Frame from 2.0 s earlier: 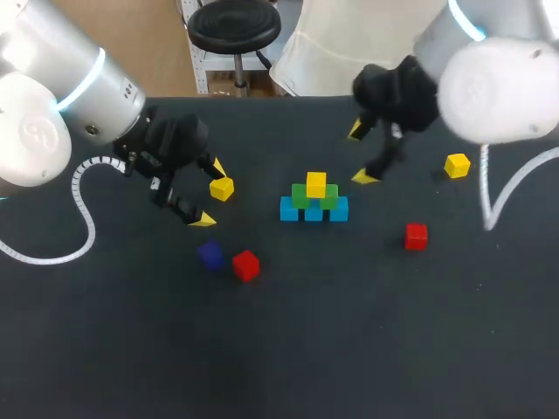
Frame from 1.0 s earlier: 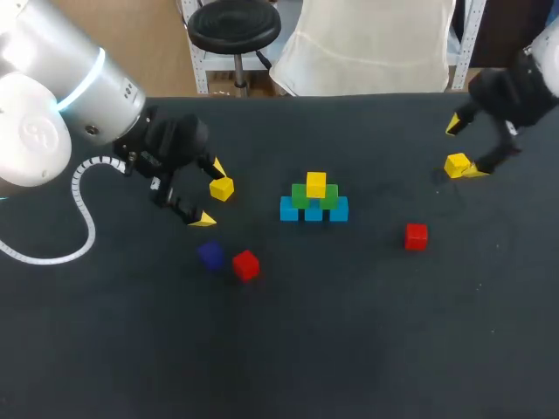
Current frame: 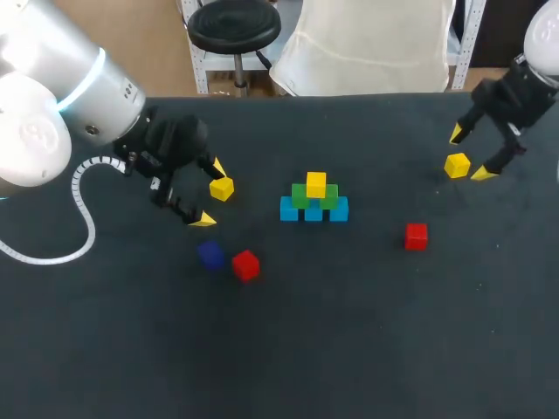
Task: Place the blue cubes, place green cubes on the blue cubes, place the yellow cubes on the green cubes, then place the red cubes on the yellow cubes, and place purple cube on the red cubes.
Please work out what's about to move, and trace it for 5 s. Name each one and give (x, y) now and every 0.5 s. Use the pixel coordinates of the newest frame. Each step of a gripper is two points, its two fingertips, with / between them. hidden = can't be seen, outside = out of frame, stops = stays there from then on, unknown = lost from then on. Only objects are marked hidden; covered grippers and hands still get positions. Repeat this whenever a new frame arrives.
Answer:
yellow cube: (457, 166) (456, 166) (451, 162) (428, 150) (390, 159) (367, 169) (352, 178) (343, 180) (340, 181) stops
robot's right gripper: (474, 177)/(454, 144) (469, 176)/(456, 154) (462, 167)/(456, 156) (437, 156)/(435, 145) (397, 165)/(396, 153) (372, 177)/(373, 163) (359, 185)/(359, 171) (350, 187)/(350, 174) (346, 189)/(346, 175) (343, 189)/(343, 176) (341, 190)/(341, 177)

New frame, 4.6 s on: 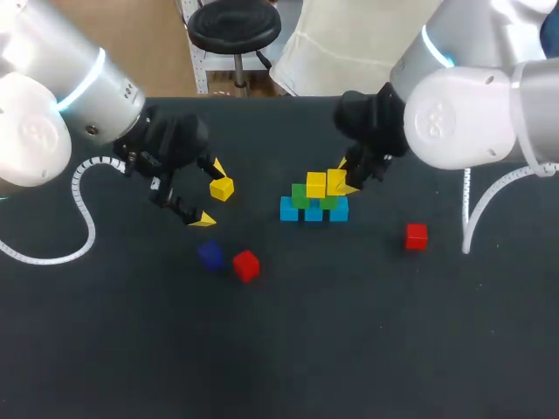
robot's right gripper: (343, 189)/(343, 176) (341, 190)/(341, 177) (341, 191)/(341, 178) (340, 191)/(340, 178) (340, 191)/(340, 178) (340, 193)/(340, 175) (350, 191)/(351, 154) (409, 185)/(411, 149) (438, 195)/(436, 156) (455, 193)/(454, 156) (456, 193)/(455, 155)

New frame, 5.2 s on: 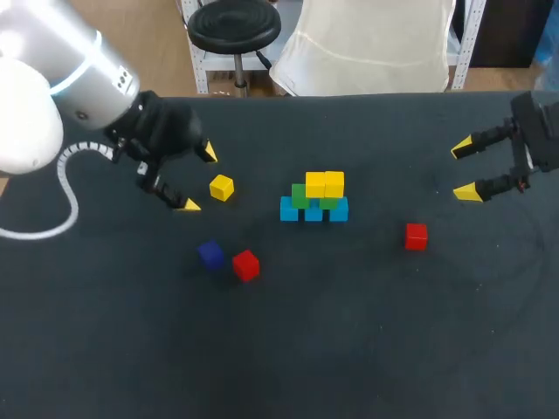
yellow cube: (222, 188) (222, 188) (222, 188) (222, 186) (225, 180) (239, 162) (256, 167) (268, 169) (283, 173) (289, 175) (292, 178)
robot's left gripper: (212, 162)/(196, 206) (219, 158)/(198, 198) (229, 162)/(209, 199) (228, 171)/(215, 191) (227, 170)/(220, 181) (241, 149)/(237, 162) (255, 154)/(254, 167) (267, 156)/(267, 170) (282, 160)/(281, 174) (288, 163)/(287, 176) (290, 166)/(290, 179)

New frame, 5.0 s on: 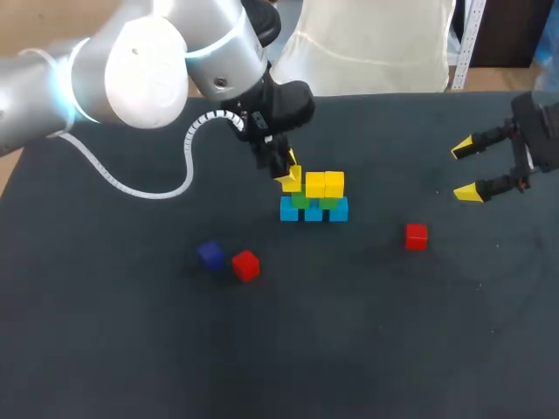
robot's left gripper: (290, 166)/(290, 179) (293, 168)/(292, 181) (293, 169)/(292, 182) (295, 156)/(292, 193) (277, 151)/(274, 188) (272, 176)/(271, 186) (276, 186)/(276, 186) (282, 183)/(282, 183) (276, 173)/(275, 186) (241, 153)/(234, 193) (246, 176)/(218, 218)

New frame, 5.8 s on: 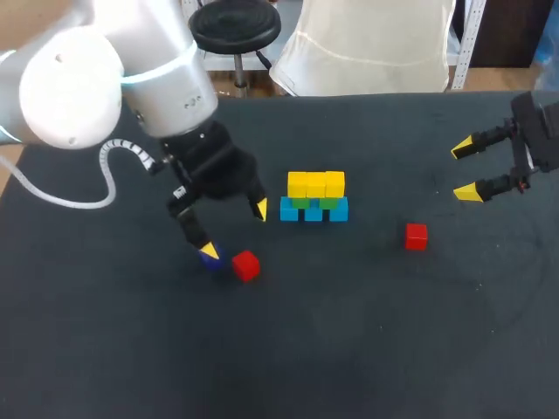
red cube: (246, 265) (246, 265) (246, 265) (246, 265) (246, 265) (249, 265) (256, 265) (270, 235) (280, 197) (296, 175) (309, 168)
robot's left gripper: (261, 218)/(217, 253) (266, 219)/(222, 253) (265, 222)/(221, 255) (280, 245)/(236, 275) (271, 252)/(228, 281) (261, 256)/(228, 279) (261, 263)/(247, 273) (279, 229)/(269, 242) (289, 186)/(281, 199) (302, 163)/(297, 176) (316, 158)/(312, 171)

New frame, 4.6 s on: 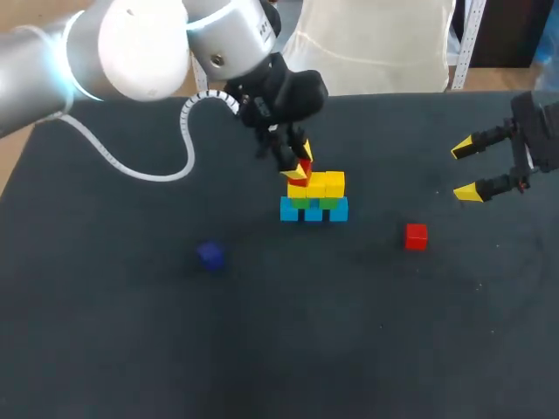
red cube: (300, 172) (311, 168) stops
robot's left gripper: (306, 161)/(302, 175) (317, 158)/(313, 171) (315, 159)/(312, 172) (317, 155)/(310, 179) (323, 142)/(305, 181) (276, 170)/(255, 210) (230, 191)/(215, 235) (205, 173)/(193, 222) stops
robot's right gripper: (457, 193)/(455, 155) (457, 193)/(455, 155) (457, 193)/(455, 155) (457, 193)/(455, 155) (457, 193)/(455, 155) (457, 193)/(455, 155) (457, 193)/(455, 155) (457, 193)/(455, 155) (462, 196)/(458, 157) (448, 218)/(445, 177) (436, 244)/(434, 203)

